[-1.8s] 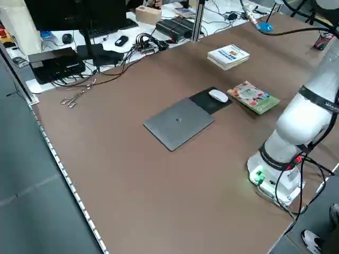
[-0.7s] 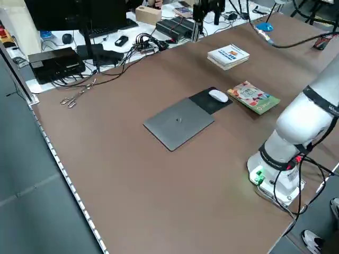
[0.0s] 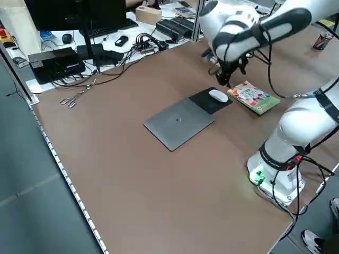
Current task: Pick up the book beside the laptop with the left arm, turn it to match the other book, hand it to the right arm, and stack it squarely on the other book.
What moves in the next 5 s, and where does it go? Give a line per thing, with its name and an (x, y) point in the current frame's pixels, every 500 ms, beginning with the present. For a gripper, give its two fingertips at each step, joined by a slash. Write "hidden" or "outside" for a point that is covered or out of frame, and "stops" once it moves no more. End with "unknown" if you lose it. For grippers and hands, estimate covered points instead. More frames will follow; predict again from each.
green illustrated book: (253, 97) (253, 97) (253, 97) (253, 97) (253, 97) (253, 95) (253, 93) (247, 82) (240, 71) (234, 60) (231, 56)
right black gripper: (229, 87)/(244, 74) (235, 97)/(245, 88) (239, 103)/(247, 96) (242, 106)/(248, 99) (244, 110)/(249, 102) (244, 108)/(248, 101) (243, 106)/(247, 99) (236, 88)/(241, 82) (230, 71)/(235, 65) (223, 53)/(228, 48) (222, 48)/(227, 43)

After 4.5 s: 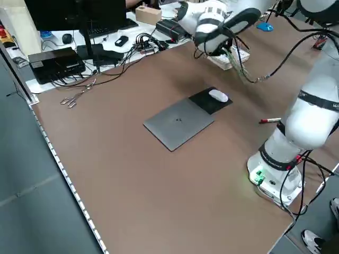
green illustrated book: (234, 60) (231, 56) (229, 51) (227, 47) (227, 50) (228, 51) (228, 51) (229, 52) (231, 54) stops
right black gripper: (223, 53)/(228, 48) (222, 48)/(227, 43) (222, 42)/(227, 37) (221, 37)/(226, 32) (221, 41)/(226, 36) (220, 42)/(225, 38) (219, 42)/(225, 38) (218, 44)/(225, 41) (218, 46)/(225, 44) (212, 38)/(223, 36) (201, 22)/(219, 20)

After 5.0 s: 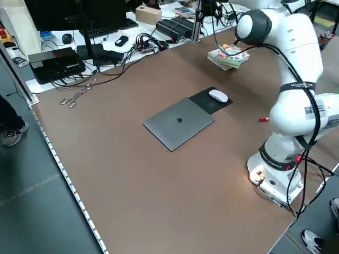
right black gripper: (201, 22)/(219, 20) (208, 34)/(223, 32) (215, 46)/(226, 44) (221, 56)/(229, 54) (220, 55)/(228, 53) (219, 54)/(227, 53) (218, 53)/(226, 52) (217, 52)/(226, 51) stops

